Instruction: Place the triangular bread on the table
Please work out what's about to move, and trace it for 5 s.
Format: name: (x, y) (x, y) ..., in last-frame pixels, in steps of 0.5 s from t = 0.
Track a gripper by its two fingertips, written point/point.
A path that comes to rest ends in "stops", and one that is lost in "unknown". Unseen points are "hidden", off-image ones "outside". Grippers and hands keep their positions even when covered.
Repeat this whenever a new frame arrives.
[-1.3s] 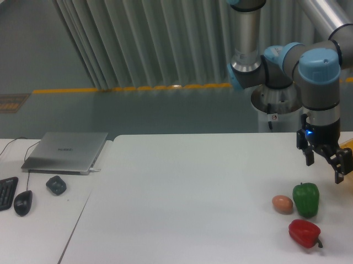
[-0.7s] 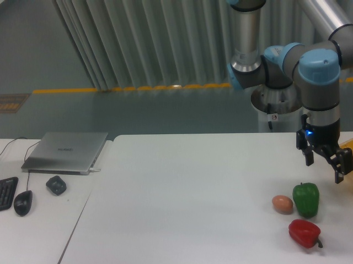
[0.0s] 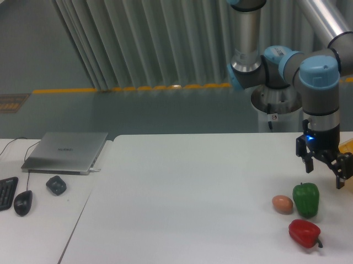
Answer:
gripper: (339, 187)/(309, 174) outside/(333, 168) outside outside outside outside outside outside outside outside outside

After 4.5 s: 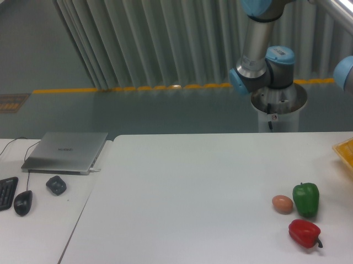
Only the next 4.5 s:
triangular bread: hidden hidden hidden (345, 189) (329, 186) (322, 178) (318, 175) (315, 172) (309, 168) (305, 166)
gripper: outside outside (342, 166)/(342, 166) (345, 181)/(344, 180) (323, 181)/(321, 180) (315, 171)/(314, 170) (312, 171)/(310, 169) (309, 168)/(306, 164) (318, 176)/(300, 154) (322, 176)/(303, 154)

